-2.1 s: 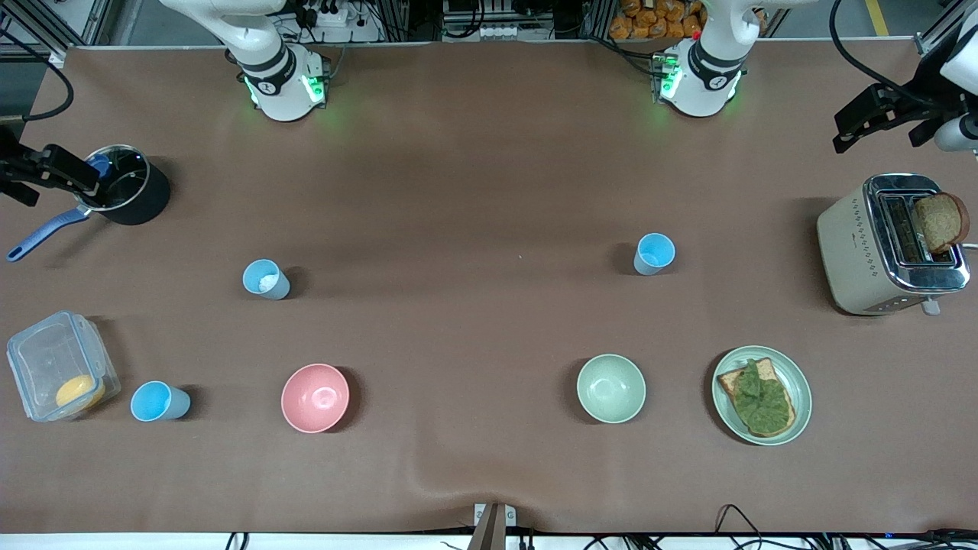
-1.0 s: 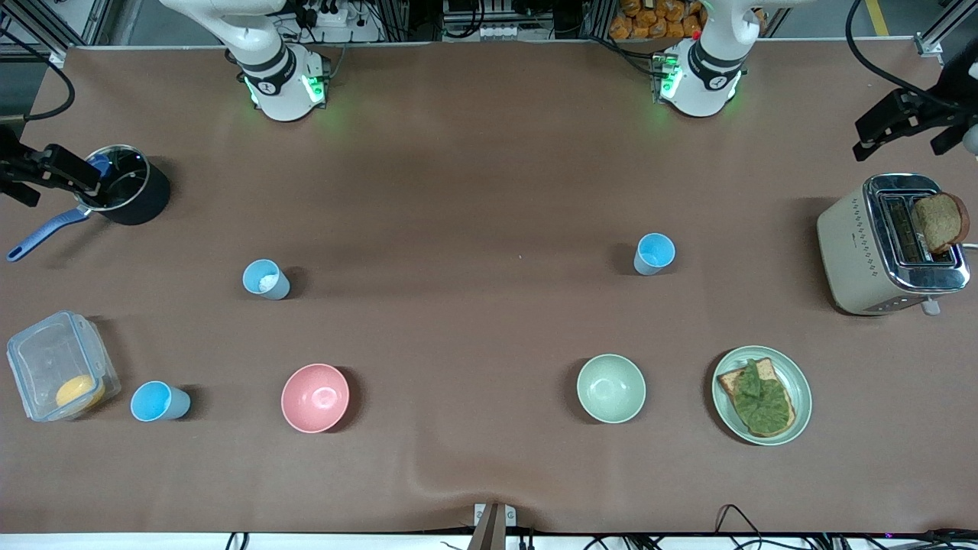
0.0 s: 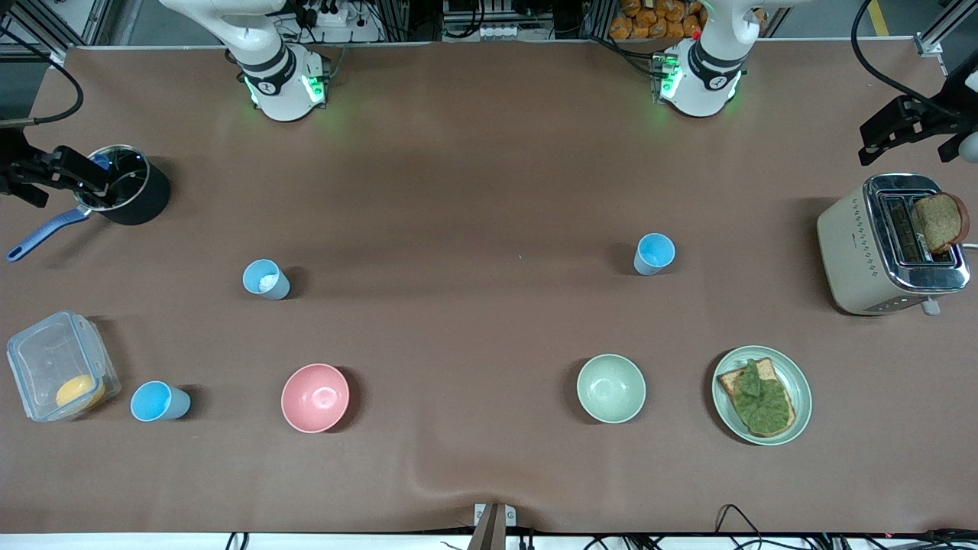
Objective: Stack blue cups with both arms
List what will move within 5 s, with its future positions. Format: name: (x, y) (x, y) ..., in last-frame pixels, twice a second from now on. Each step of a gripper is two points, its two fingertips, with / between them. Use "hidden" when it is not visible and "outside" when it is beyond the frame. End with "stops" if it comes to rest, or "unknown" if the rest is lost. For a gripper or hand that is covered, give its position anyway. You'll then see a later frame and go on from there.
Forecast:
robot's left gripper: (865, 160)/(938, 156) (878, 155)/(953, 149) (882, 148)/(954, 143) (874, 148)/(944, 144) (866, 151)/(935, 147) (859, 155)/(927, 152) (847, 173)/(914, 170) (838, 190)/(902, 187) stops
robot's right gripper: (48, 201)/(111, 201) (49, 199)/(112, 199) (49, 199)/(112, 199) (48, 199)/(112, 199) (58, 196)/(120, 196) (120, 234)/(179, 229) (193, 275)/(242, 270) (225, 270)/(268, 266) (244, 276)/(285, 271) (254, 287)/(294, 283) (266, 291)/(292, 289)

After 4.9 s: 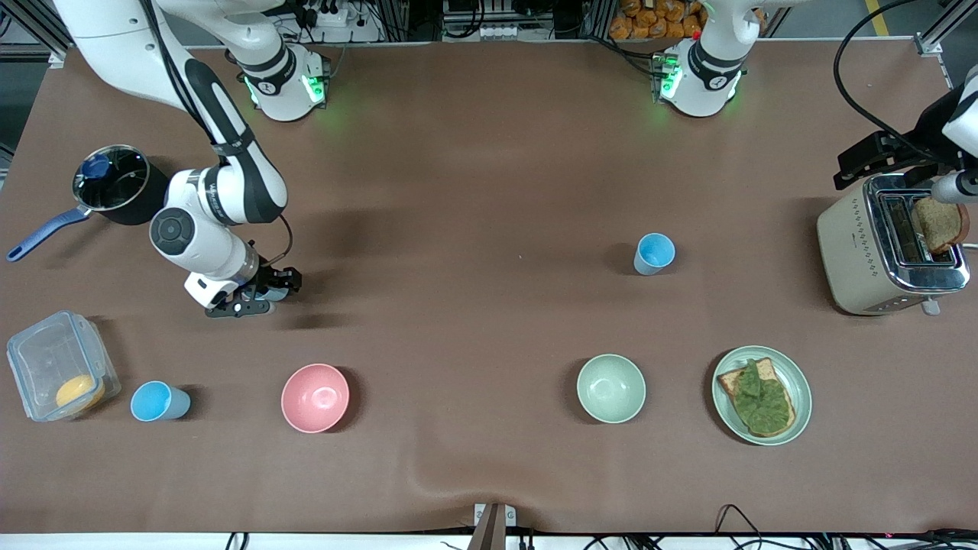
blue cup with white contents: (267, 283) (269, 286) hidden hidden hidden hidden hidden hidden (492, 249) stops
robot's left gripper: (839, 185)/(904, 182) (838, 183)/(902, 180) (835, 187)/(898, 185) (832, 196)/(895, 193) (829, 200)/(891, 197) (827, 202)/(889, 199) (826, 202)/(887, 200) (794, 203)/(855, 201) (731, 228)/(788, 224) (690, 248)/(741, 246) (653, 248)/(700, 244)
robot's right gripper: (264, 290)/(294, 288) (281, 288)/(283, 288) (333, 284)/(335, 284) (430, 270)/(432, 270) (495, 245)/(497, 245) (504, 256)/(506, 256) (501, 258)/(508, 259) (492, 255)/(526, 261) (460, 248)/(505, 258) (314, 253)/(364, 269) (167, 211)/(224, 219)

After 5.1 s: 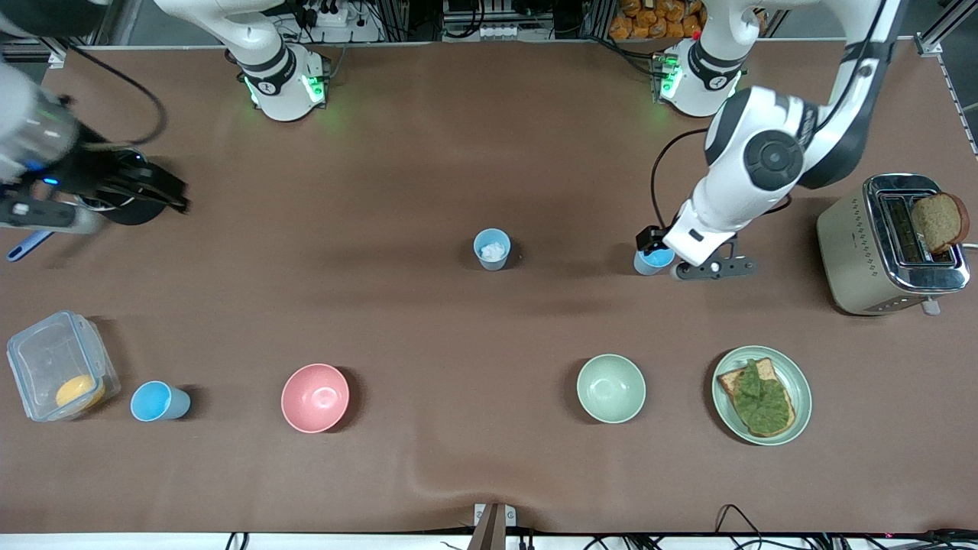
empty blue cup: (654, 254) (654, 254) (654, 254) (654, 254) hidden hidden (657, 252) (651, 243) (593, 223) (536, 211) (510, 222)
robot's left gripper: (647, 252)/(693, 248) (632, 254)/(674, 251) (618, 255)/(659, 254) (619, 249)/(658, 248) (628, 246)/(648, 246) (636, 248)/(642, 248) (642, 249)/(643, 249) (650, 232)/(651, 232) (578, 211)/(579, 211) (512, 194)/(513, 194) (492, 217)/(493, 217)
robot's right gripper: (127, 203)/(186, 208) (88, 191)/(151, 192) (65, 187)/(129, 190) stops

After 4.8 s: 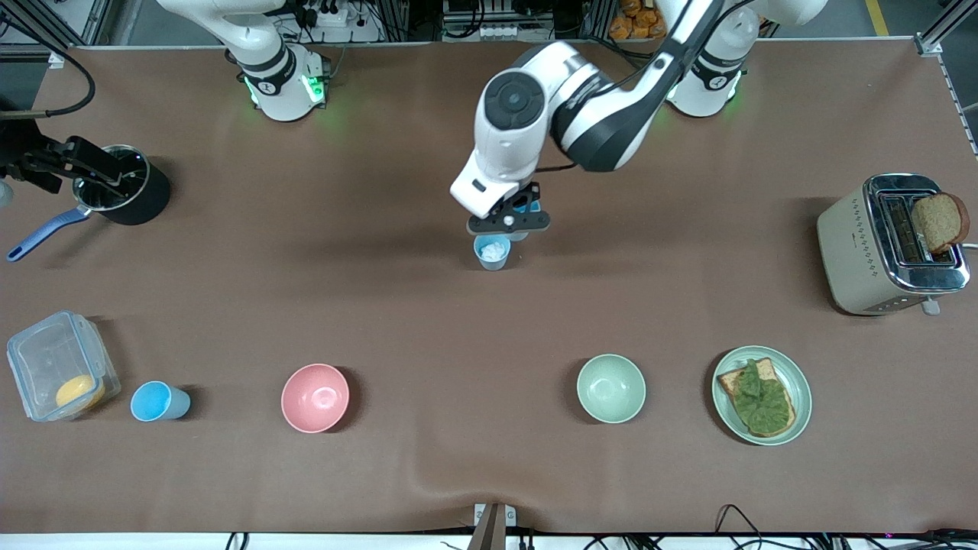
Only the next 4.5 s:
empty blue cup: (516, 217) (501, 227) (498, 230) (494, 233) stops
robot's left gripper: (499, 209)/(500, 209) (481, 222)/(482, 222) (472, 228)/(473, 228) (472, 231)/(473, 231) (471, 235)/(479, 234) (458, 242)/(499, 236) (517, 241)/(567, 229) (682, 221)/(742, 211) (792, 186)/(856, 184) (833, 176)/(898, 176)

